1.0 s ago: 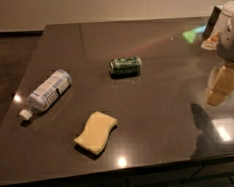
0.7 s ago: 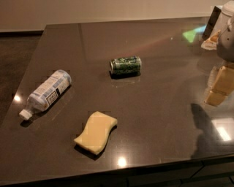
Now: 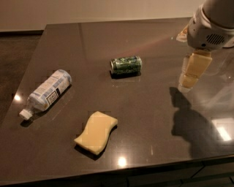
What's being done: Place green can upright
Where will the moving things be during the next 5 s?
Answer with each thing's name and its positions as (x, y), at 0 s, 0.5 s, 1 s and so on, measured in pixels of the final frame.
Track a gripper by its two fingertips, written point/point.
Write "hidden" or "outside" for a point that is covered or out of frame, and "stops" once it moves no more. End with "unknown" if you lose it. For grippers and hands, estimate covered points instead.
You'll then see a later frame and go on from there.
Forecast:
green can: (126, 66) (126, 66) (126, 66) (126, 66) (126, 66) (126, 66) (126, 66) (127, 68) (128, 69) (134, 65) (136, 63)
robot gripper: (184, 90)/(178, 39) (167, 81)/(162, 37) (153, 75)/(146, 36) (142, 74)/(134, 39) (135, 77)/(125, 43) (130, 81)/(120, 49) (127, 85)/(118, 53) (123, 80)/(119, 59) (123, 77)/(120, 60) (128, 71)/(125, 55) (130, 68)/(128, 52)

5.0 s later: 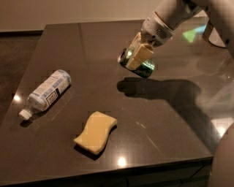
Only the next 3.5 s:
green can: (136, 63) (133, 65) (129, 68) (128, 70) (126, 71) stops
robot gripper: (130, 68)/(128, 52) (127, 67)/(127, 53) (124, 69)/(125, 56) (123, 71)/(123, 58) (122, 72)/(123, 58) (122, 72)/(124, 59) stops

